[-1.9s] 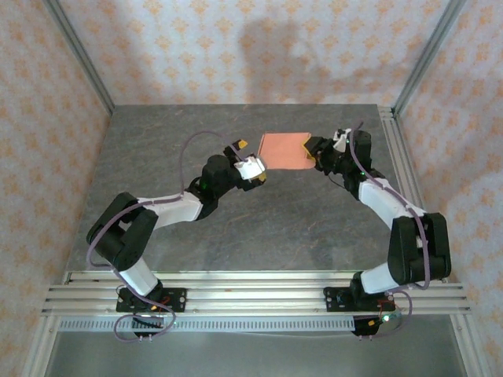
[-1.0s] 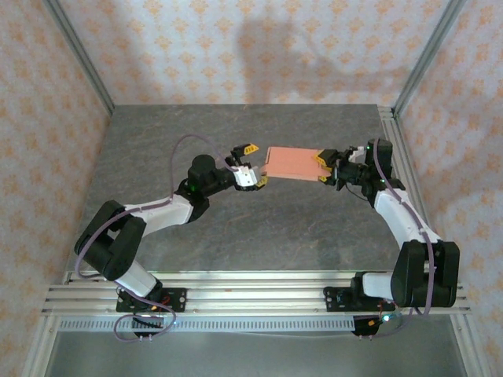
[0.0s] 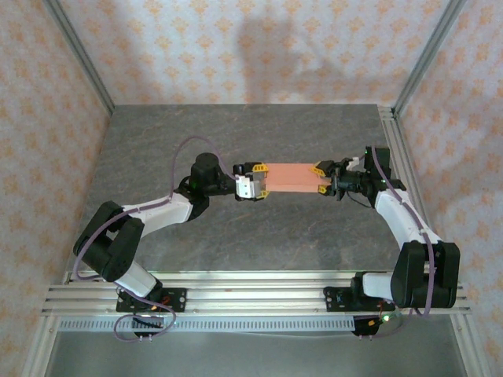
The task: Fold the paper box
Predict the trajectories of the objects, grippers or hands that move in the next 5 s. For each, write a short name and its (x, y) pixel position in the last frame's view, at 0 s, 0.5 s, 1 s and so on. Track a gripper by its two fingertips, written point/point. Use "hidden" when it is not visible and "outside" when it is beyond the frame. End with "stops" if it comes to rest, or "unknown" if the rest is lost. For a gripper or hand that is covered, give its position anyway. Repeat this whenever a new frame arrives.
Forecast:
salmon pink paper box: (296, 177) (296, 179) (294, 180) (292, 181) (287, 186) (282, 192) (280, 195) stops
robot's left gripper: (269, 170)/(270, 188) (272, 172)/(273, 191) (273, 174)/(273, 189) (272, 175)/(273, 189) (269, 181)/(271, 193) (265, 190)/(267, 200) stops
robot's right gripper: (311, 171)/(311, 181) (311, 174)/(311, 184) (311, 173)/(311, 185) (317, 162)/(323, 182) (325, 164)/(344, 171) (313, 184)/(328, 178) (310, 182)/(317, 175) (304, 181)/(307, 177) (306, 182)/(306, 182) (302, 177)/(302, 177) (303, 177)/(303, 177)

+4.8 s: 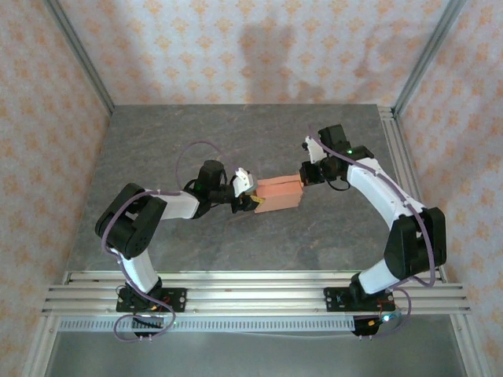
robot's left gripper: (261, 191)/(264, 200) (262, 190)/(264, 200) (262, 185)/(267, 202) (256, 172)/(270, 196) (230, 172)/(255, 186) (241, 184)/(253, 191) (246, 185)/(250, 187) (249, 185)/(249, 185) (250, 183)/(250, 183) stops

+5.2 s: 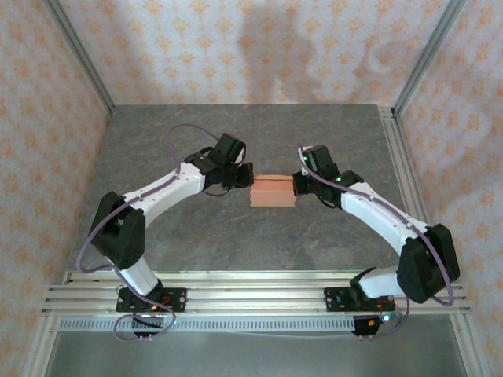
robot's left gripper: (251, 180)/(251, 180) (250, 182)/(251, 182) (250, 186)/(250, 186) (251, 185)/(251, 185) (241, 192)/(258, 192) (246, 181)/(256, 178) (251, 180)/(253, 180) (252, 179)/(253, 179) (251, 178)/(256, 177) (244, 167)/(267, 168) (256, 162)/(267, 185)
robot's right gripper: (299, 179)/(299, 179) (298, 181)/(298, 181) (291, 183)/(303, 180) (286, 176)/(303, 175) (286, 177)/(300, 177) (285, 177)/(299, 177) (284, 175)/(300, 177) (292, 170)/(297, 172) (295, 170)/(297, 171) (289, 160)/(306, 167) (305, 159)/(324, 168)

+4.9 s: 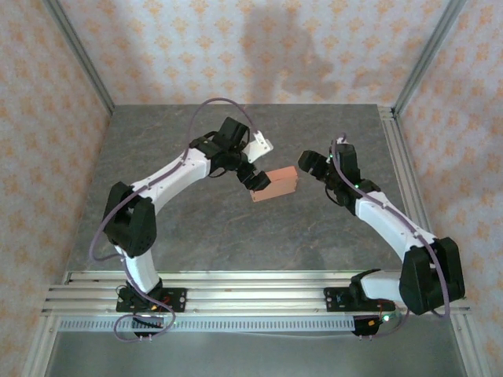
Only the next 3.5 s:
robot's left gripper: (254, 160)/(268, 181) (255, 172)/(259, 191) (256, 178)/(258, 188) (252, 173)/(253, 186) (248, 166)/(256, 193) (183, 164)/(210, 174) (156, 174)/(184, 175) (155, 176)/(183, 175)
robot's right gripper: (304, 157)/(323, 167) (305, 162)/(324, 171) (305, 164)/(324, 172) (306, 166)/(325, 174) (309, 165)/(333, 174) (338, 169)/(365, 176) (342, 175)/(368, 182) (342, 172)/(368, 179)

